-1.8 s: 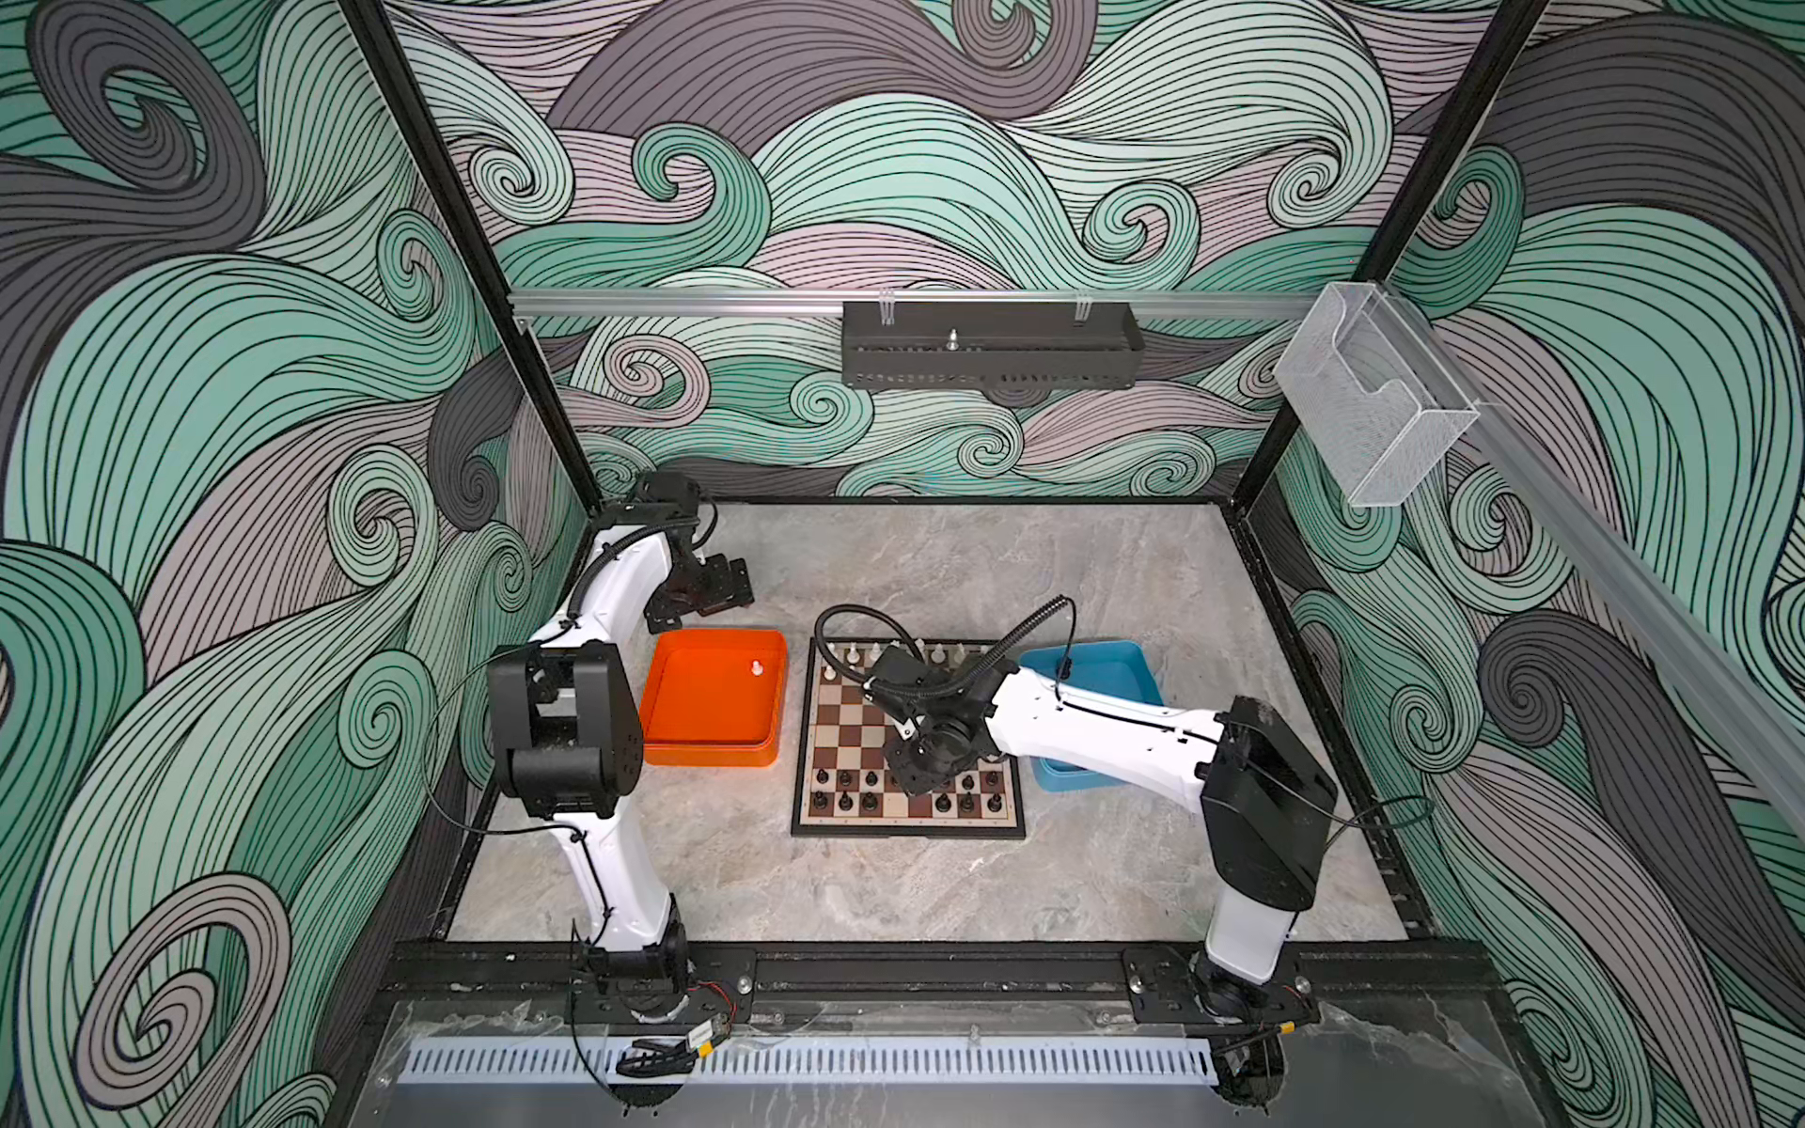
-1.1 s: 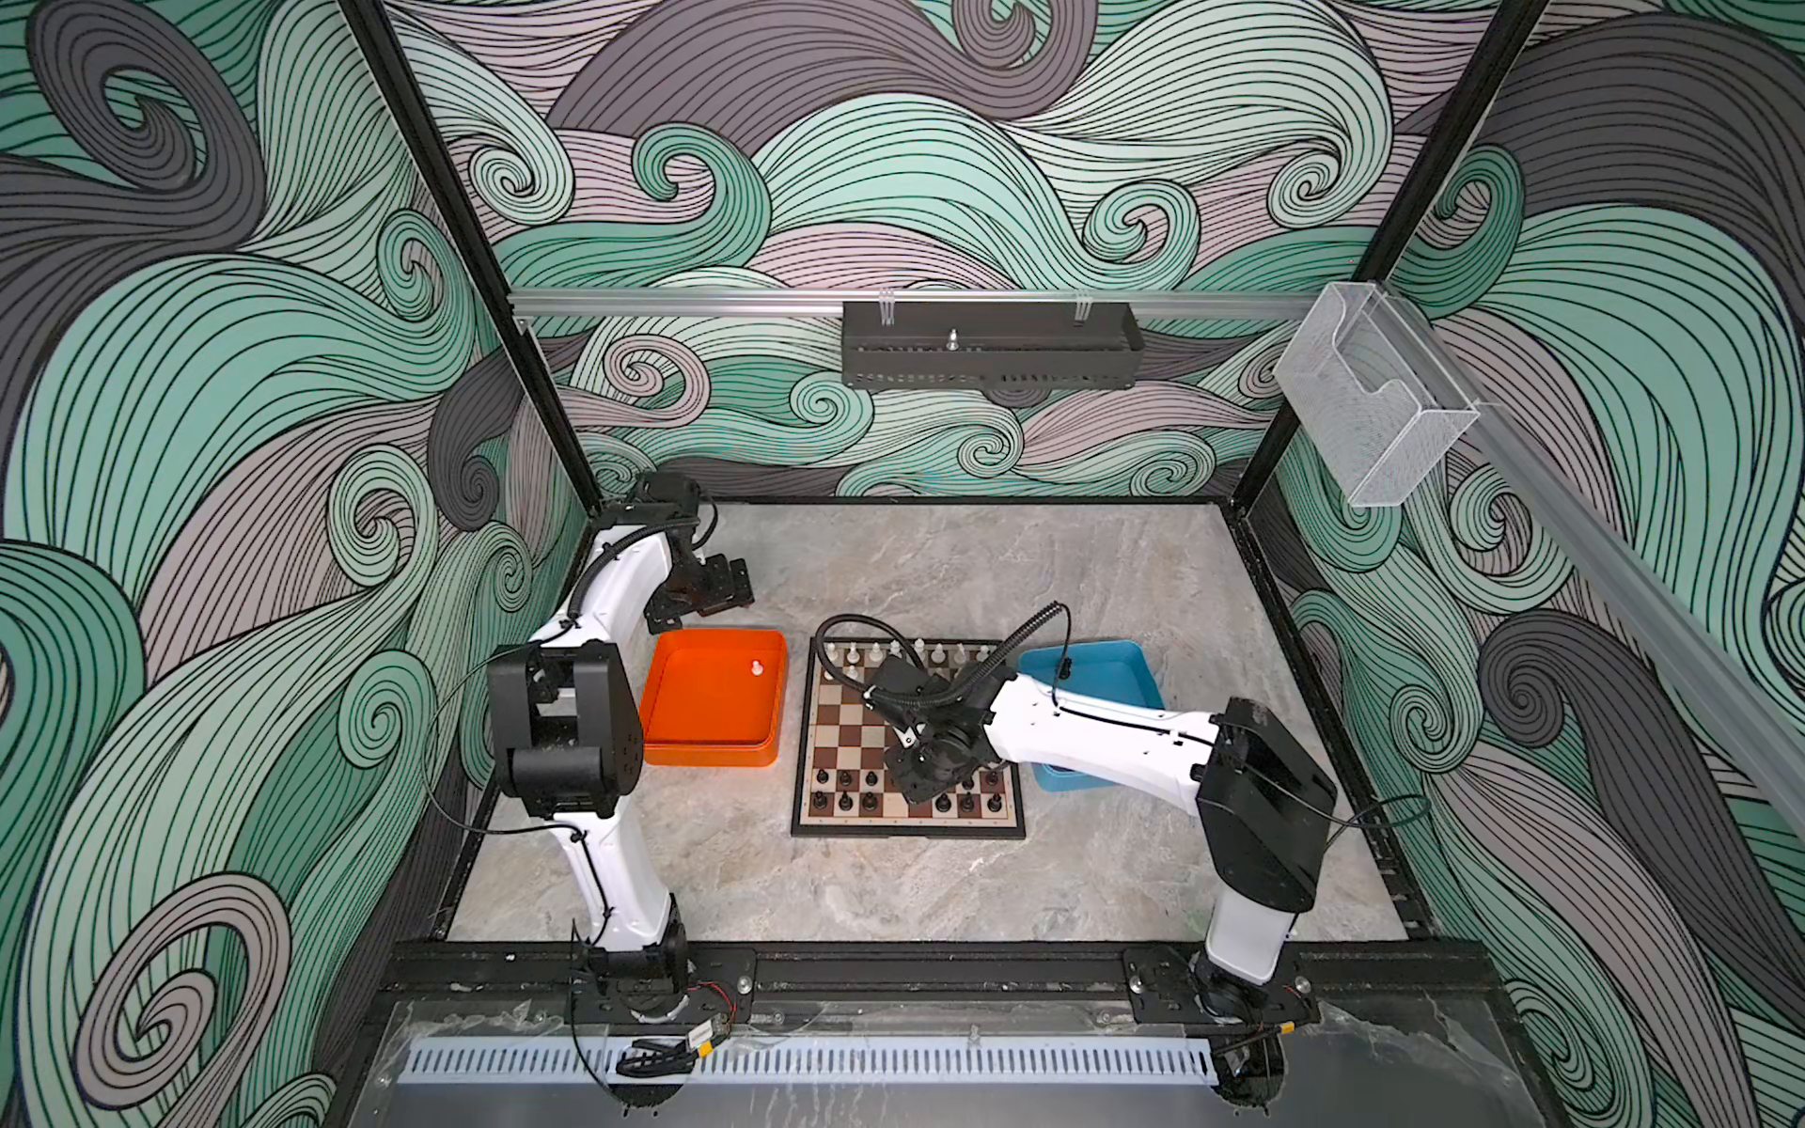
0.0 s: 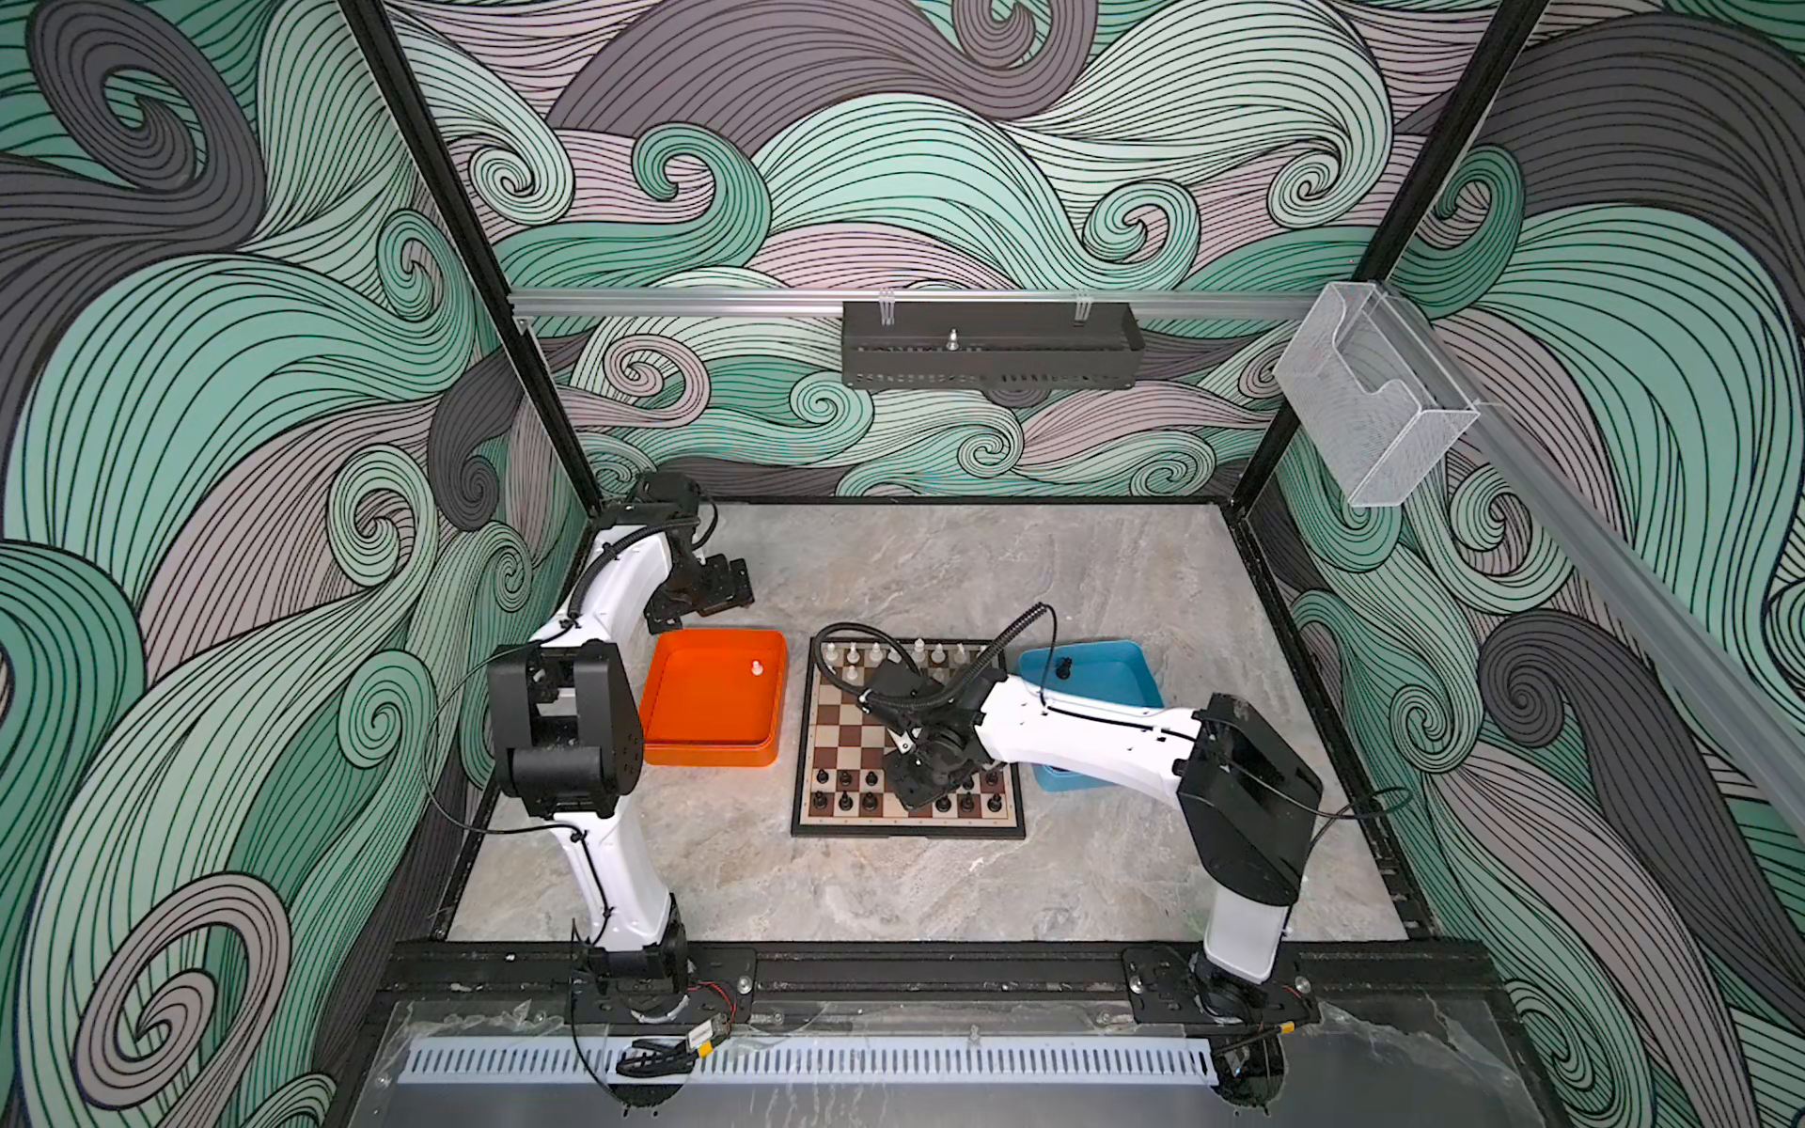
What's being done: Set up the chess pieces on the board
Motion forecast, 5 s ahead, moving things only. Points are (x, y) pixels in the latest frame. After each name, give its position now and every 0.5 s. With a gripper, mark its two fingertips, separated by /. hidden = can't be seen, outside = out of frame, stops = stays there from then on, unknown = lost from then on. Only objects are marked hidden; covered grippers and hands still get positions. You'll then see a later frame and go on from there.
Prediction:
robot's left gripper: (683, 624)/(745, 603) (683, 624)/(745, 603) (684, 626)/(746, 605) (684, 626)/(746, 605) (684, 626)/(746, 605) (684, 626)/(746, 605) (684, 626)/(746, 605) (680, 630)/(742, 609) (693, 665)/(748, 648) (717, 673)/(758, 661) (730, 665)/(764, 656)
robot's right gripper: (911, 792)/(920, 787) (911, 790)/(921, 785) (912, 794)/(923, 789) (911, 795)/(924, 789) (911, 796)/(925, 788) (915, 793)/(939, 781) (917, 759)/(944, 747) (956, 671)/(1027, 655) (1011, 657)/(1081, 651) (1022, 668)/(1091, 664) (1025, 670)/(1093, 667)

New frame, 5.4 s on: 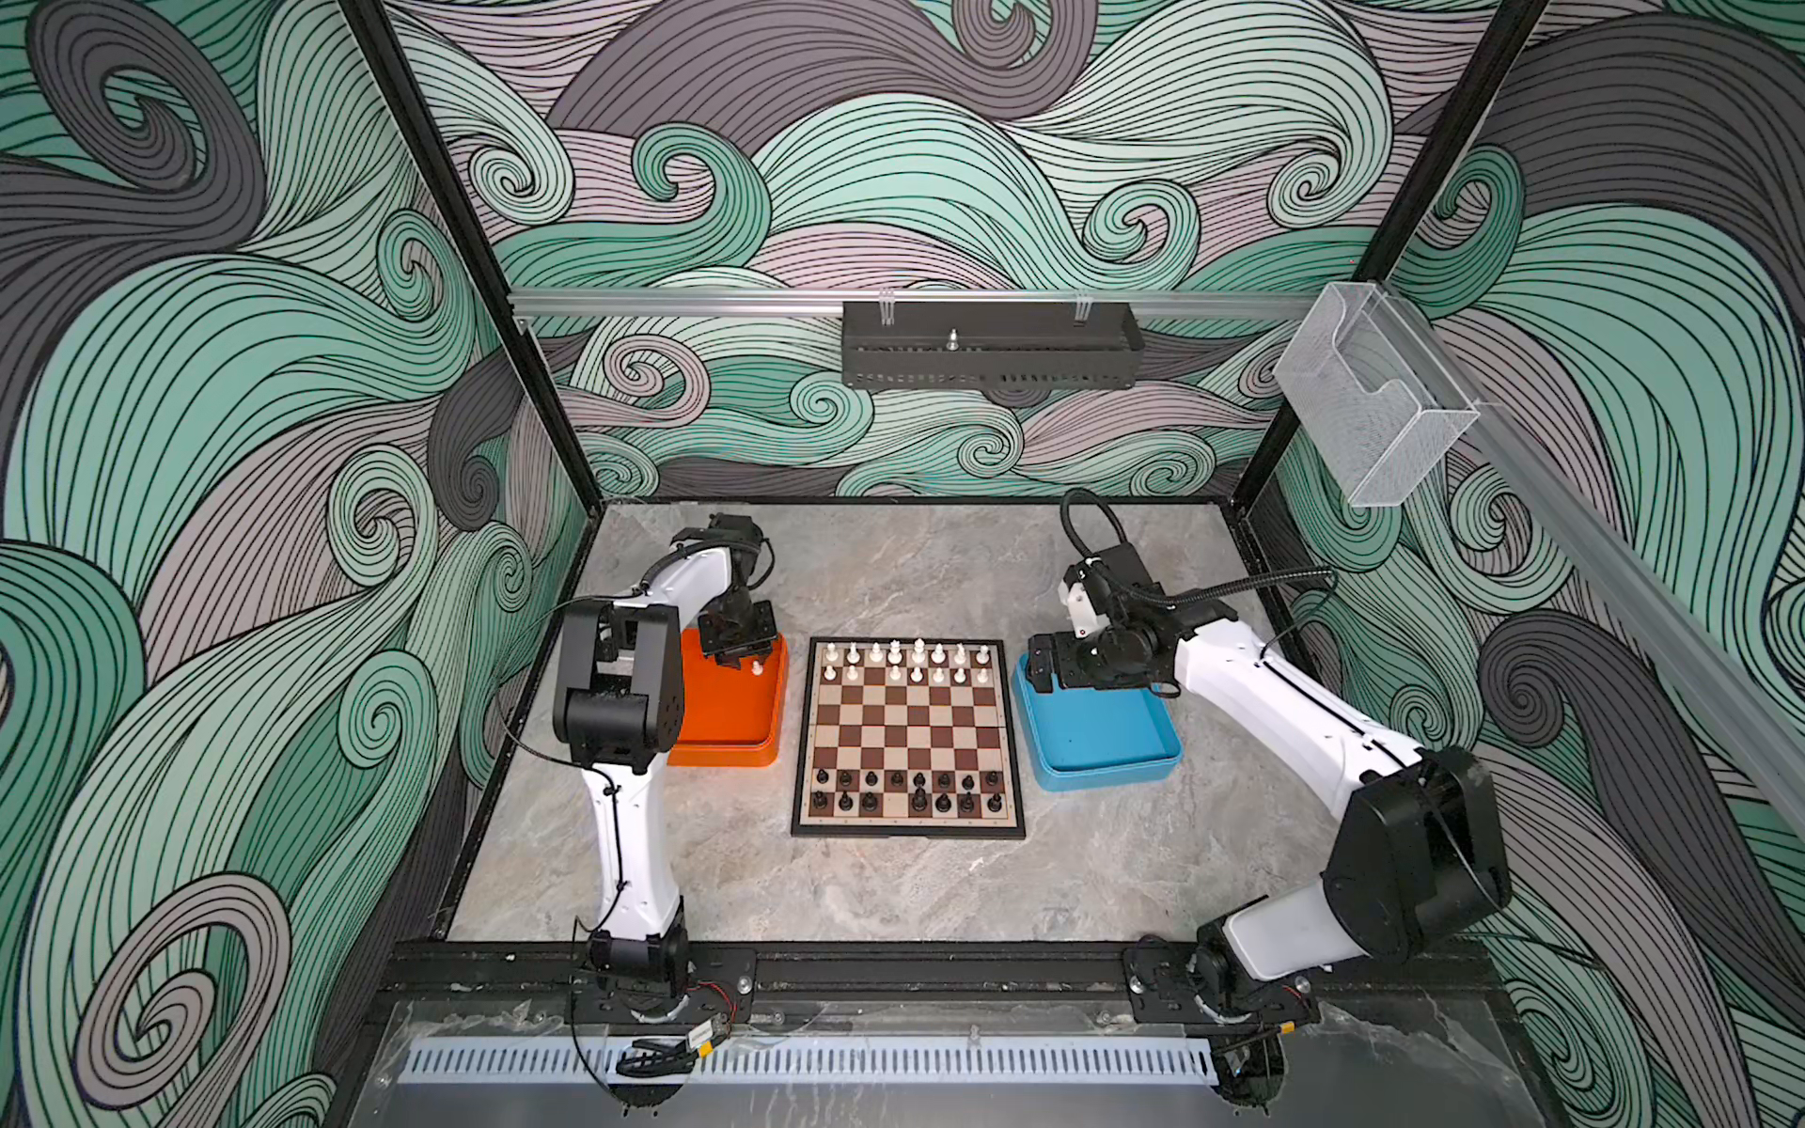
white chess pawn: (756, 668) (756, 668) (756, 668) (752, 670) (755, 658) (803, 654) (859, 661) (865, 664) stops
robot's left gripper: (742, 666)/(763, 661) (751, 664)/(764, 662) (753, 664)/(761, 662) (751, 667)/(759, 665) (741, 649)/(749, 647) (822, 642)/(831, 643) (856, 655)/(865, 656) (865, 660)/(873, 660) stops

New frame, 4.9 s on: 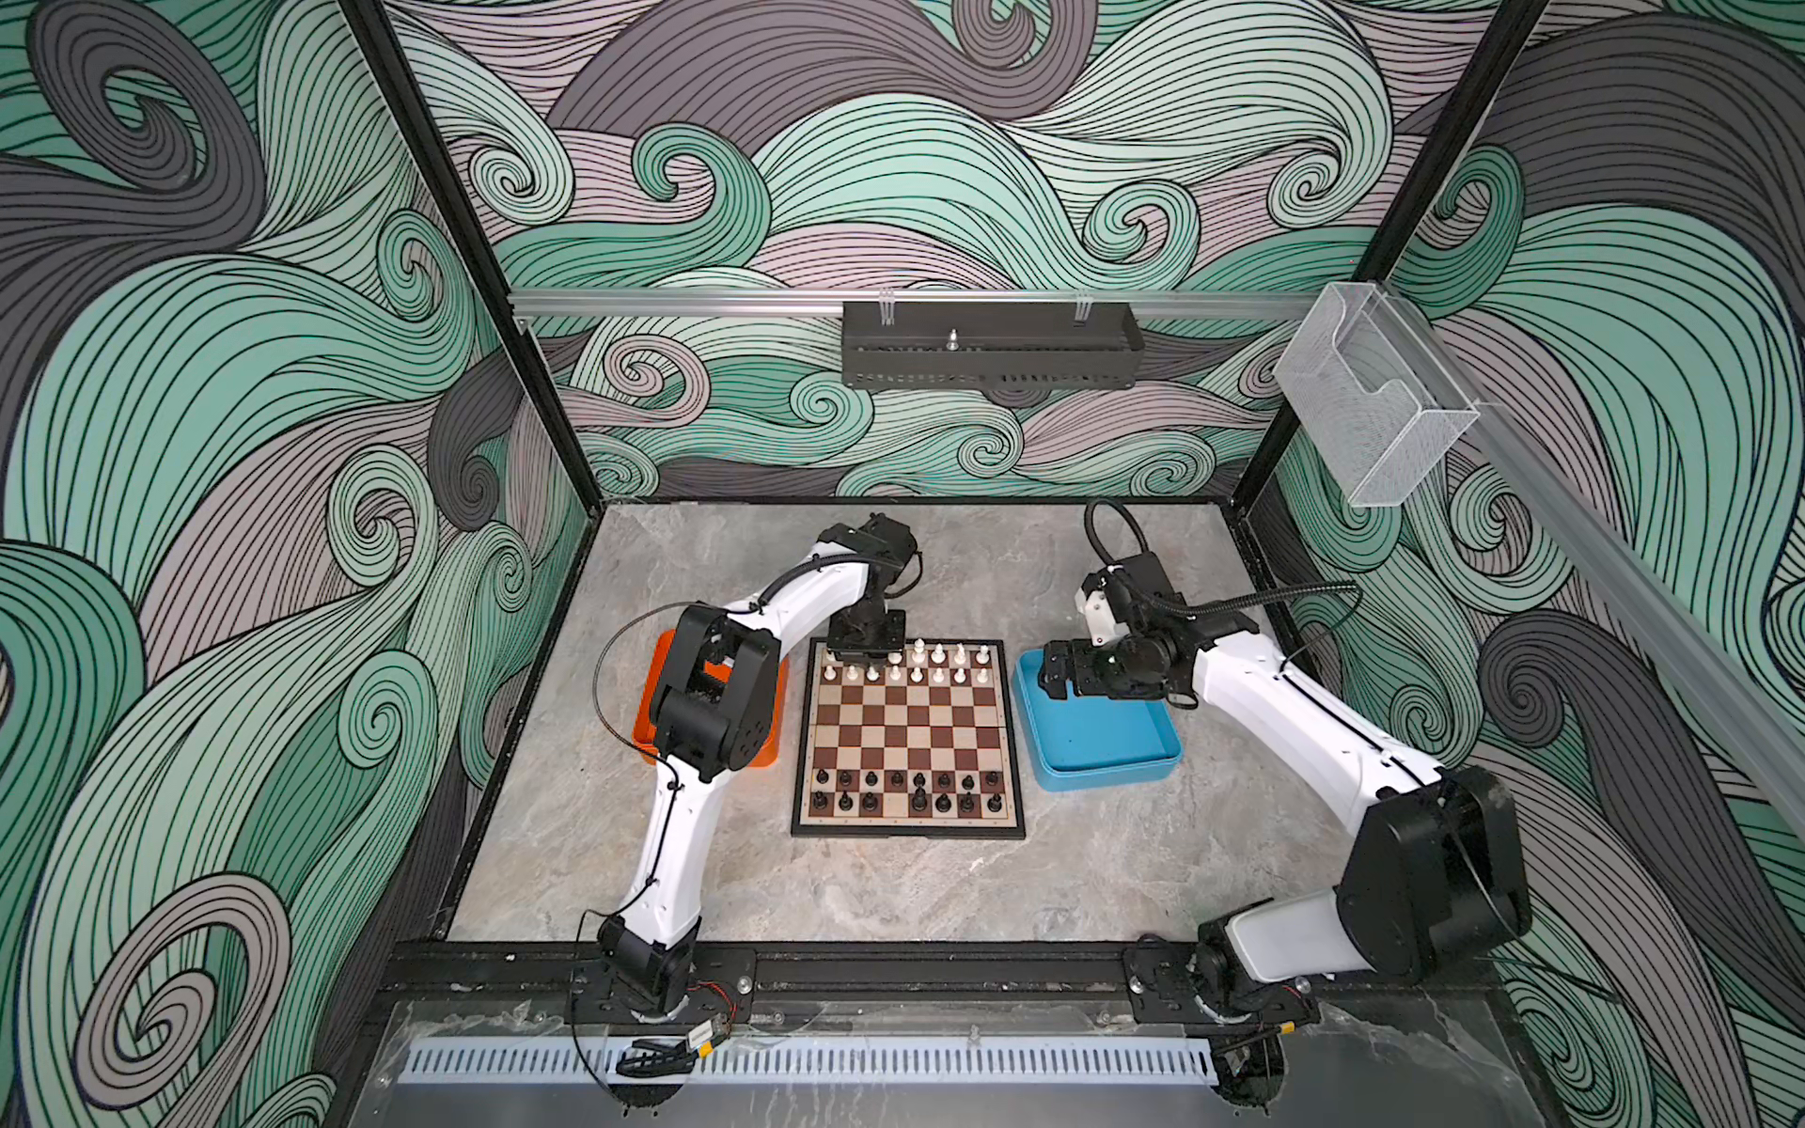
robot's left gripper: (871, 667)/(879, 667) (872, 669)/(880, 669) (873, 669)/(880, 669) (874, 664)/(881, 664) (872, 664)/(882, 664) (871, 664)/(883, 664) (858, 643)/(878, 643) (767, 610)/(830, 609) (680, 631)/(741, 613) stops

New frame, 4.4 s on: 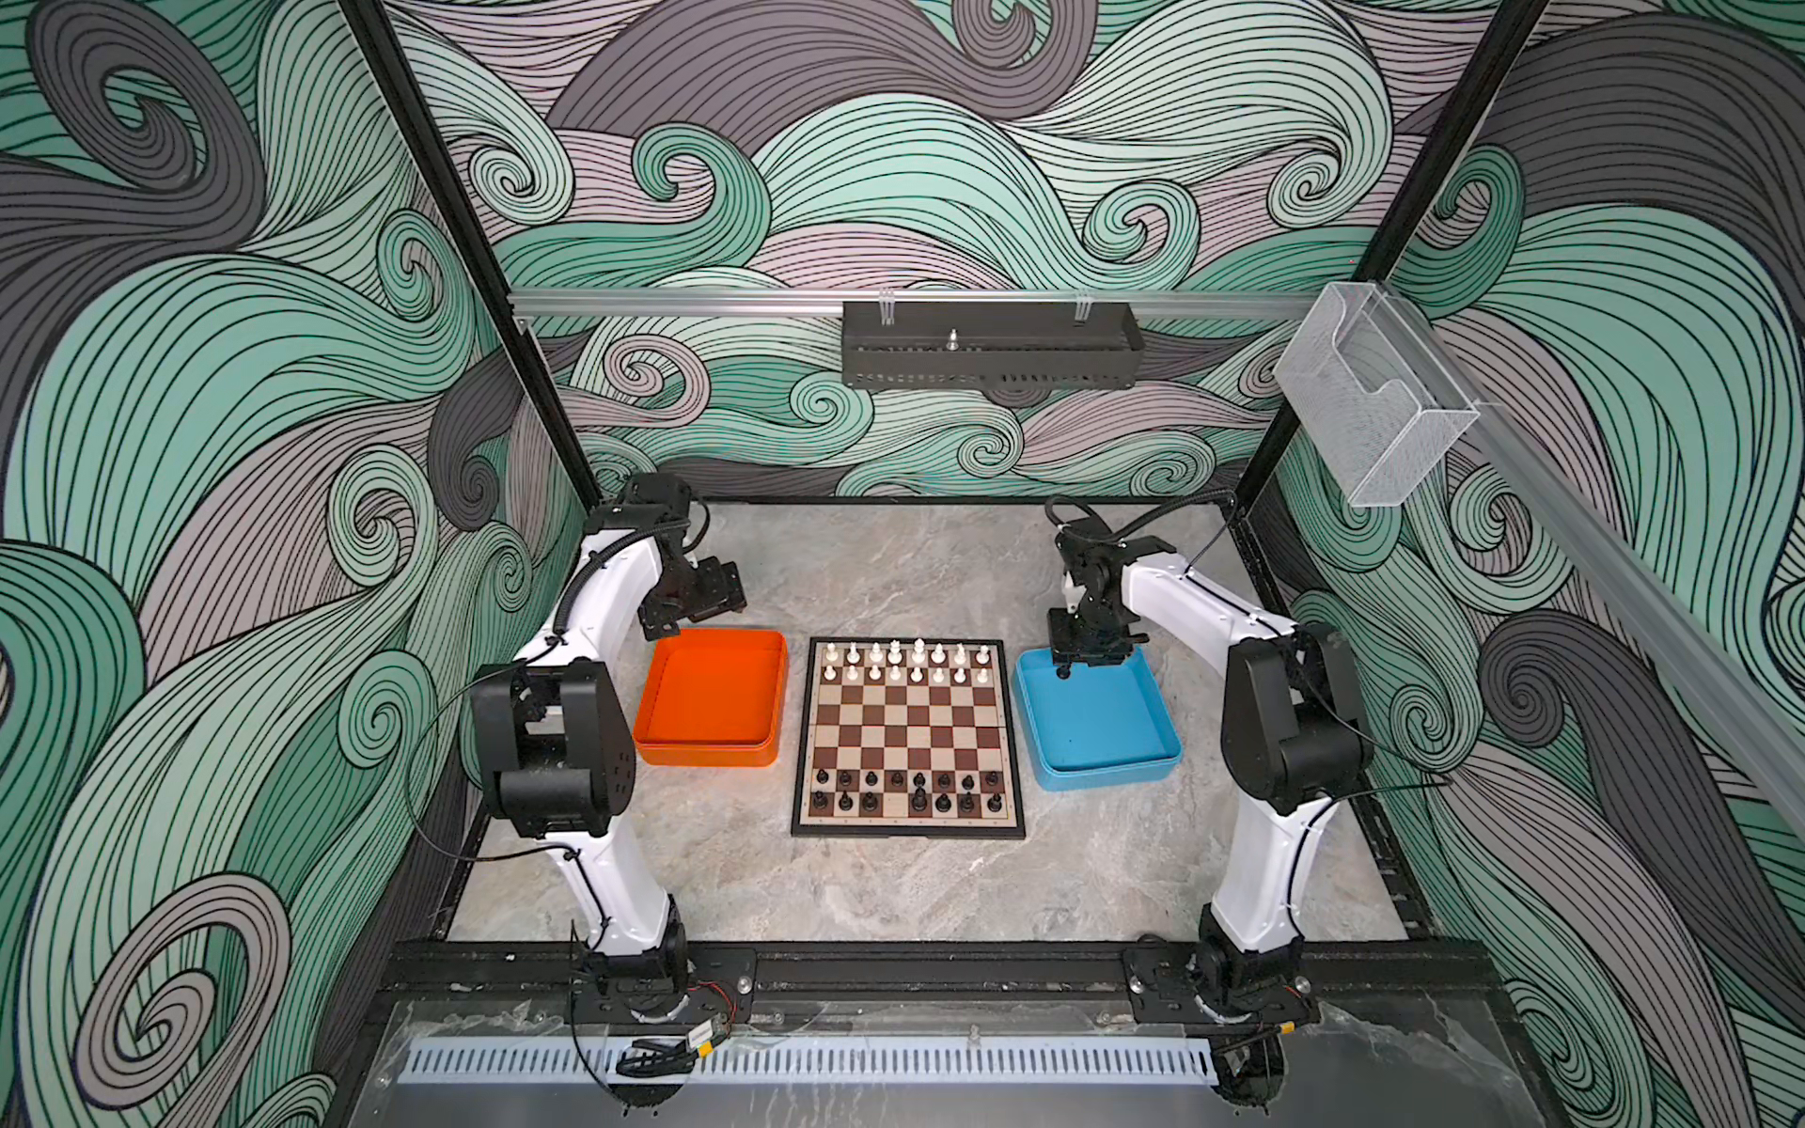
black chess piece: (1063, 668) (1062, 667) (1061, 666) (1060, 666) (1060, 668) (1068, 661) (1050, 667) (970, 707) (911, 766) (897, 791) (891, 801)
robot's right gripper: (1056, 661)/(1089, 662) (1062, 662)/(1086, 662) (1060, 662)/(1079, 662) (1058, 662)/(1069, 662) (1060, 663)/(1068, 662) (1071, 661)/(1078, 661) (1054, 662)/(1062, 661) (966, 697)/(975, 693) (900, 768)/(908, 762) (889, 794)/(896, 788) (891, 795)/(898, 789)

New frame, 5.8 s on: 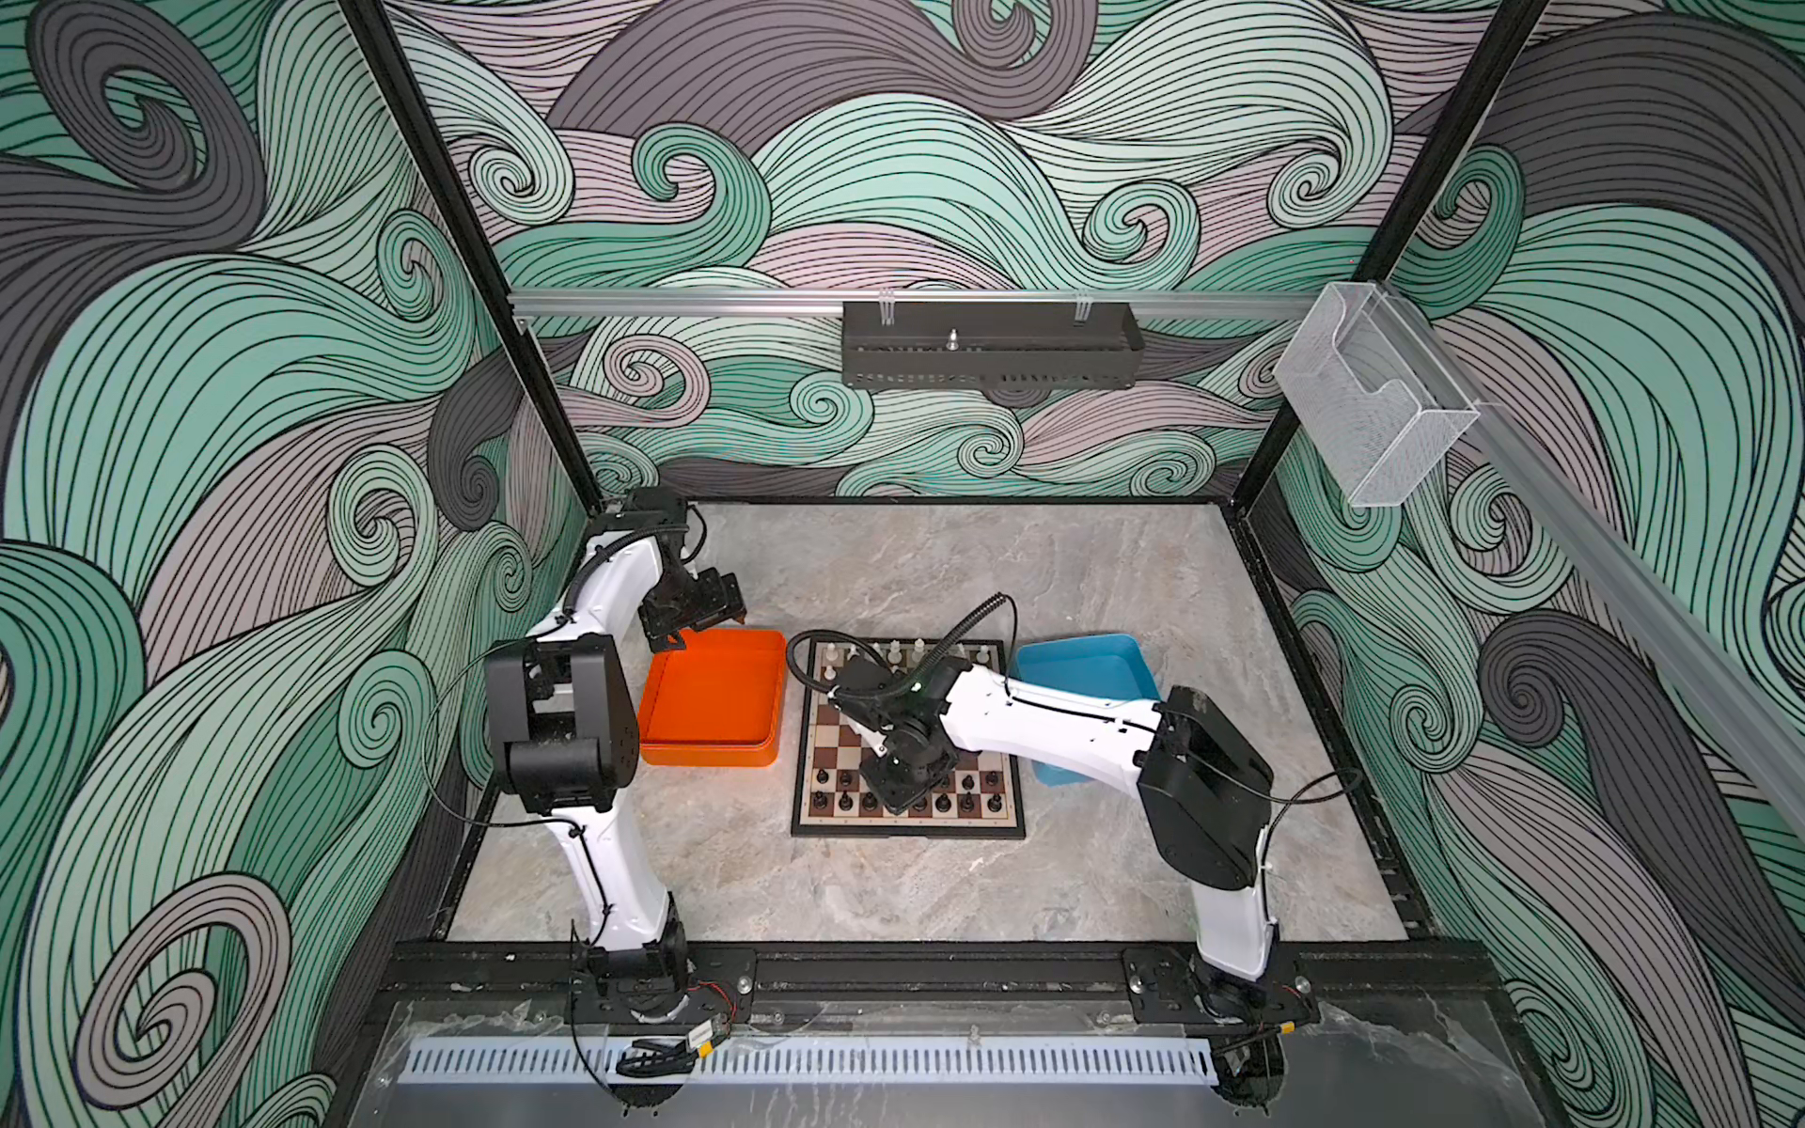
robot's left gripper: (686, 644)/(741, 620) (687, 647)/(742, 622) (687, 647)/(742, 622) (687, 647)/(742, 622) (688, 647)/(742, 622) (688, 647)/(742, 622) (688, 647)/(742, 622) (688, 647)/(742, 622) (685, 645)/(740, 620) (651, 594)/(717, 571) (648, 570)/(720, 563)
robot's right gripper: (897, 798)/(904, 792) (896, 801)/(904, 796) (894, 801)/(904, 795) (893, 802)/(904, 794) (892, 803)/(905, 794) (892, 802)/(907, 791) (891, 798)/(908, 786) (882, 763)/(900, 752) (967, 643)/(988, 638) (1089, 593)/(1150, 600) (1126, 595)/(1195, 616)

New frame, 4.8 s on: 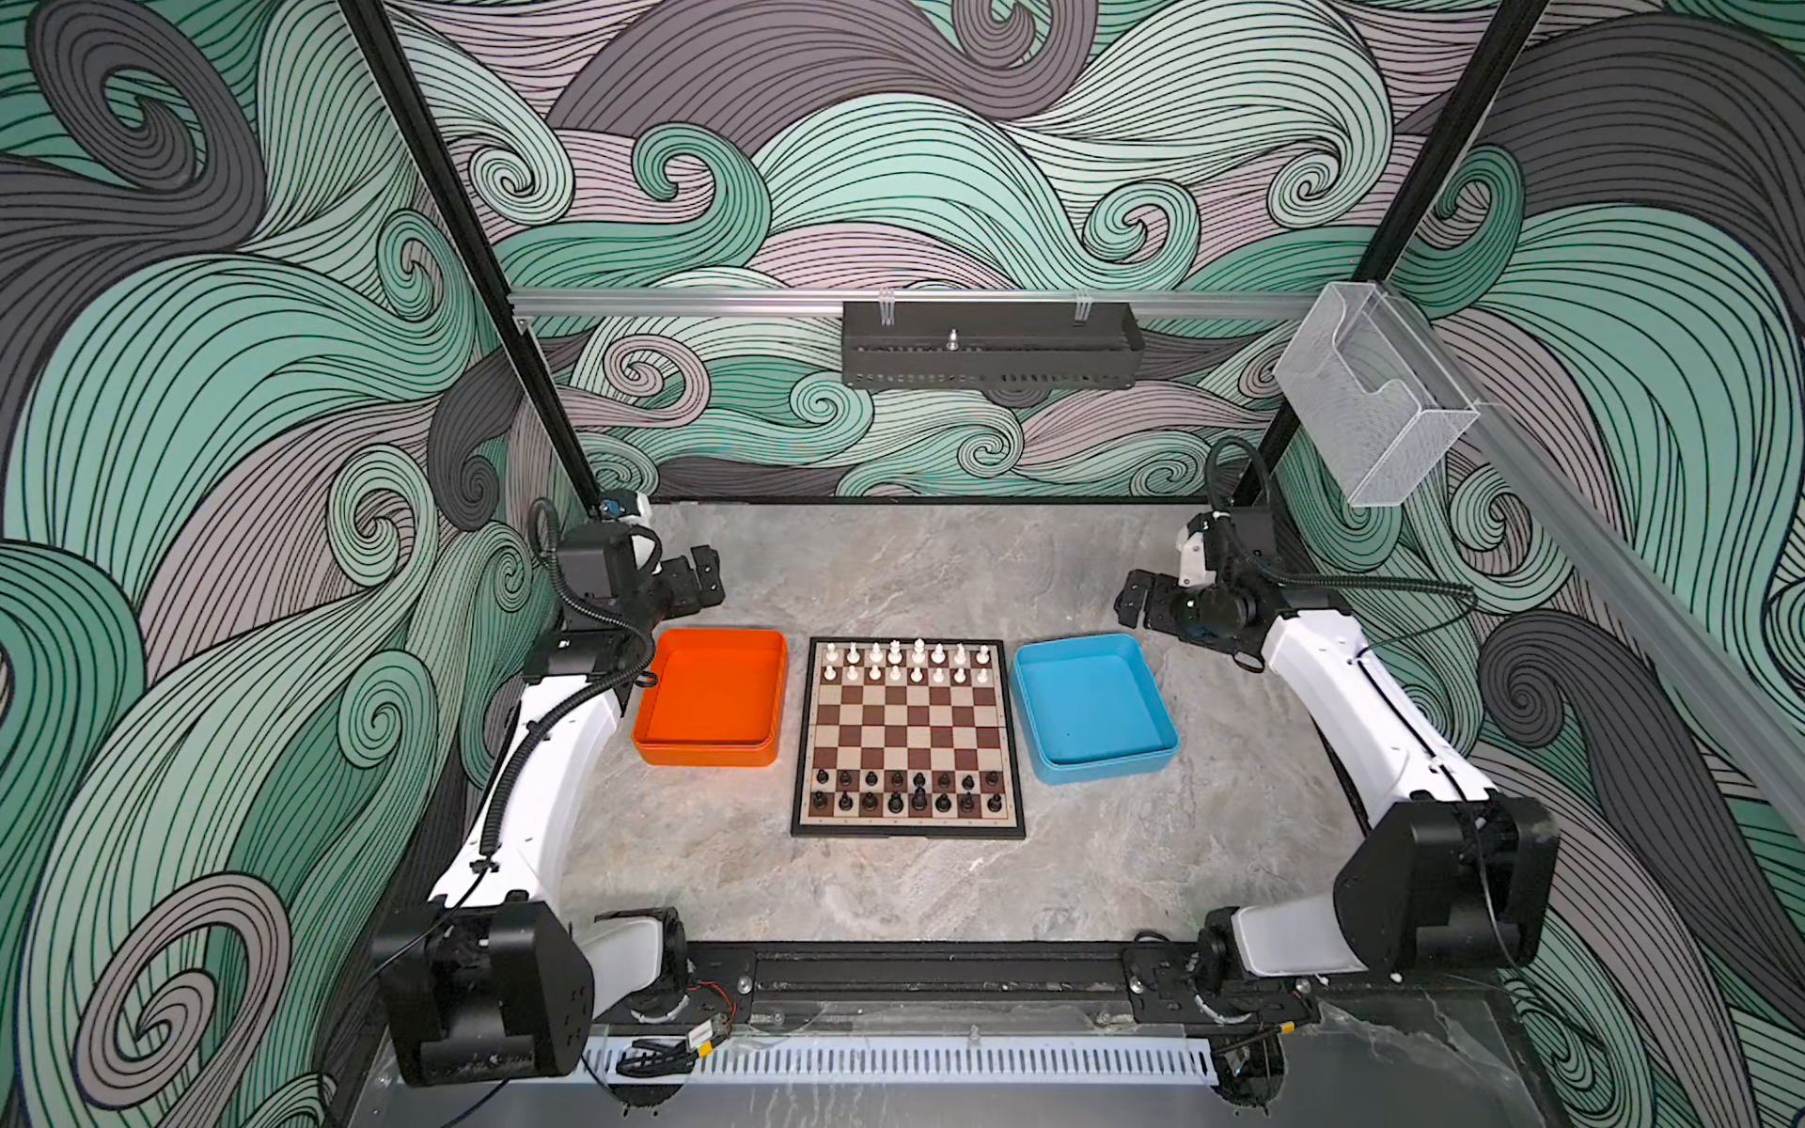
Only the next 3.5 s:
robot's left gripper: (644, 569)/(714, 555) (657, 618)/(727, 620) (656, 663)/(723, 655) stops
robot's right gripper: (1116, 604)/(1185, 623) (1131, 589)/(1199, 612) (1141, 581)/(1211, 596) (1139, 603)/(1211, 610) (1116, 655)/(1183, 657) (1115, 644)/(1181, 645) stops

